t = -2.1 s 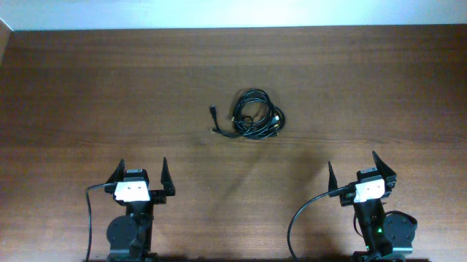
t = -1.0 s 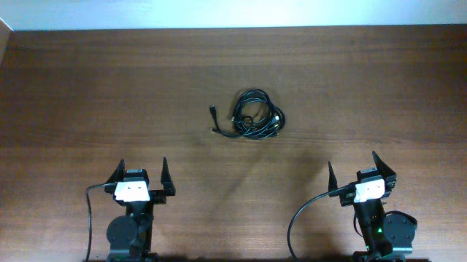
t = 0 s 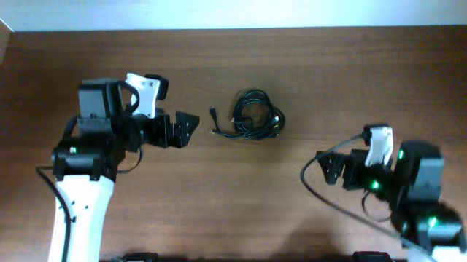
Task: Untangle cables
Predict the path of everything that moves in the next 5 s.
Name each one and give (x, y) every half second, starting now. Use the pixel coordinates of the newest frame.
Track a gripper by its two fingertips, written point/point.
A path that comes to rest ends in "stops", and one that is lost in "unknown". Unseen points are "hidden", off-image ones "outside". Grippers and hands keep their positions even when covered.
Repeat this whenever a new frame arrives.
black cable with slim gold-tipped plug: (252, 117) (254, 117) (255, 117) (257, 117) (258, 117) (258, 117) (261, 104) (256, 79) (235, 67) (218, 60) (207, 62)
black cable with silver-tipped plug: (257, 115) (259, 115) (260, 114) (262, 114) (263, 115) (263, 115) (266, 105) (262, 88) (240, 82) (222, 79) (209, 81)
black cable with thick plugs: (250, 115) (251, 115) (253, 114) (255, 114) (256, 115) (256, 115) (261, 104) (260, 84) (239, 77) (221, 74) (208, 76)
robot's left gripper: (162, 114)/(196, 120) (186, 95)/(221, 105) (204, 95)/(236, 102) (223, 103)/(252, 109) (233, 115)/(256, 134) (242, 111)/(245, 142) (236, 138)/(236, 138) (217, 47)/(217, 47) (205, 49)/(205, 49) (178, 9)/(178, 9) (177, 9)/(177, 9)
robot's right gripper: (319, 153)/(350, 151) (337, 126)/(375, 119) (333, 135)/(370, 129) (331, 135)/(368, 130) (331, 135)/(367, 130) (329, 137)/(365, 131) (330, 136)/(365, 130) (322, 129)/(355, 122) (229, 151)/(246, 126) (196, 137)/(217, 120) (190, 140)/(216, 121)

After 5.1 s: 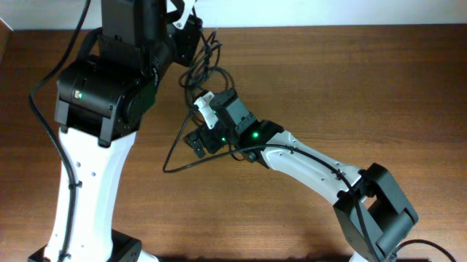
black cable with slim gold-tipped plug: (204, 63) (210, 60) (142, 69) hidden hidden hidden (28, 79) (30, 79) (33, 79) stops
black cable with silver-tipped plug: (207, 82) (214, 79) (226, 109) (274, 111) (322, 112) (307, 115) (275, 119) (268, 129) (277, 143) (280, 147) (282, 148)
black cable with thick plugs: (205, 76) (212, 73) (208, 115) (263, 115) (319, 115) (302, 115) (267, 115) (255, 117) (259, 120) stops
robot's left gripper: (177, 9)/(177, 9) (177, 12)/(177, 12) (41, 15)/(41, 15) outside outside outside (72, 37)/(72, 37) (45, 74)/(47, 73) (125, 33)/(164, 40) (231, 105)/(256, 120) (249, 105)/(274, 124)
robot's right gripper: (186, 139)/(211, 119) (192, 137)/(205, 123) (311, 81)/(311, 81) outside (386, 72)/(386, 72) (261, 118)/(261, 118) (279, 119)/(280, 119) (285, 116)/(286, 116) (308, 94)/(336, 92) (350, 78)/(380, 78) (350, 81)/(380, 81)

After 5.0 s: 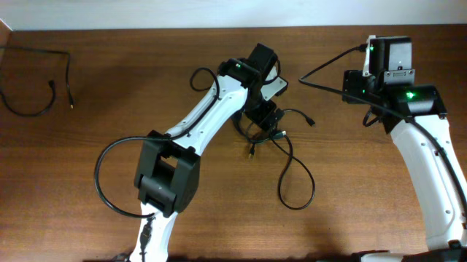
black cable with silver-tipped plug: (282, 148) (285, 150) (273, 111) (273, 111) (327, 91) (380, 71) (412, 64) (412, 76) (412, 87) (414, 84) (417, 79)
black cable with thick plugs: (261, 122) (261, 122) (242, 89) (241, 89) (185, 95) (129, 102) (96, 105) (100, 103) (104, 102) (104, 105) (105, 108)
robot's left gripper: (249, 105)/(274, 124) (256, 123)/(256, 123) (199, 32)/(199, 32) (194, 39)/(194, 39) (194, 39)/(194, 39) (36, 57)/(36, 57) (69, 57)/(69, 57) (78, 55)/(78, 55) (95, 44)/(95, 44) (98, 63)/(98, 63) (98, 65)/(98, 65)
robot's right gripper: (350, 81)/(380, 81) (353, 82)/(376, 82) (284, 96)/(297, 90) (272, 106)/(286, 96) (304, 65)/(304, 65) (459, 30)/(459, 30) outside outside (429, 50)/(441, 54) (364, 82)/(390, 70) (345, 114)/(363, 104)

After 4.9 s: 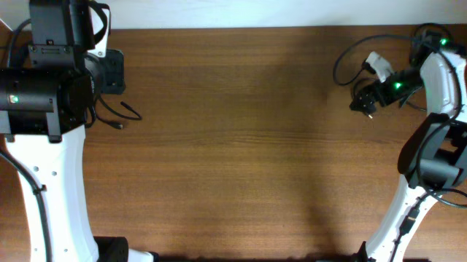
black cable with silver-tipped plug: (416, 80) (419, 75) (420, 74) (426, 49) (459, 72) (456, 74) (452, 69) stops
black cable with thick plugs: (105, 108) (105, 108) (106, 109) (106, 109) (106, 105) (138, 96) (216, 86) (263, 106) (266, 135) stops
robot's left gripper: (98, 64)/(98, 64) (99, 68)/(99, 68) (99, 71)/(99, 71) (100, 70)/(100, 70) (99, 61)/(99, 61) (100, 63)/(100, 63) (268, 59)/(268, 59) (328, 95)/(353, 122) (290, 59)/(322, 83) (232, 20)/(273, 41) (153, 16)/(202, 29)
robot's right gripper: (351, 107)/(371, 96) (340, 98)/(361, 89) (352, 100)/(352, 100) outside (445, 60)/(445, 60) (427, 40)/(463, 43) (375, 20)/(418, 8) (382, 21)/(426, 10) (381, 24)/(425, 13) (341, 50)/(376, 39) (263, 131)/(278, 112)

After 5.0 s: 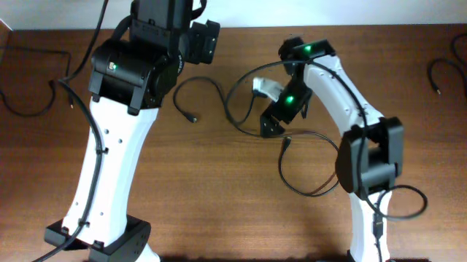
black cable with slim gold-tipped plug: (34, 79) (34, 79) (34, 79) (34, 79) (34, 79) (34, 79) (39, 78) (67, 75) (95, 73) (232, 88) (260, 99)
black cable with thick plugs: (266, 137) (323, 89) (379, 40) (384, 60) (370, 72) (366, 67) stops
robot's left gripper: (153, 16)/(202, 29) (152, 19)/(202, 32) (151, 27)/(200, 42) (150, 33)/(199, 47) (150, 34)/(198, 49) (92, 30)/(144, 37) (50, 59)/(89, 53) (72, 98)/(89, 95) (159, 31)/(159, 31) (297, 80)/(300, 83) (176, 8)/(221, 23)
robot's right gripper: (264, 135)/(278, 117) (273, 145)/(273, 145) outside (344, 39)/(344, 39) (346, 58)/(368, 59) outside (304, 14)/outside (304, 16)/(340, 2) (308, 13)/outside (376, 4)/outside (317, 44)/(348, 31)

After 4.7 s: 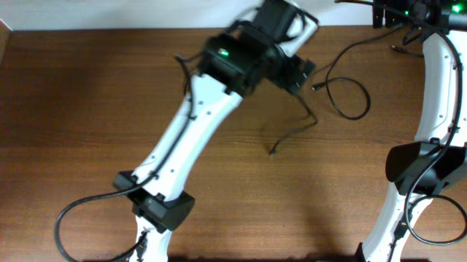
black cable with slim gold-tipped plug: (263, 98) (257, 99) (255, 99) (347, 85) (432, 120) (447, 135) (442, 131) (437, 127) stops
robot's left gripper: (270, 46)/(305, 70) (166, 13)/(212, 27) (160, 19)/(206, 33) (157, 23)/(203, 36) (156, 18)/(203, 32) (154, 23)/(201, 37) (153, 25)/(200, 39) (153, 28)/(199, 42) (148, 23)/(195, 37) (148, 24)/(195, 37) (147, 28)/(194, 42)
robot's right gripper: (375, 8)/(416, 0) (285, 87)/(302, 64) (265, 75)/(285, 60) outside outside outside outside (463, 92)/outside (307, 37)/(340, 19) (308, 29)/(342, 9) (326, 135)/(368, 115)

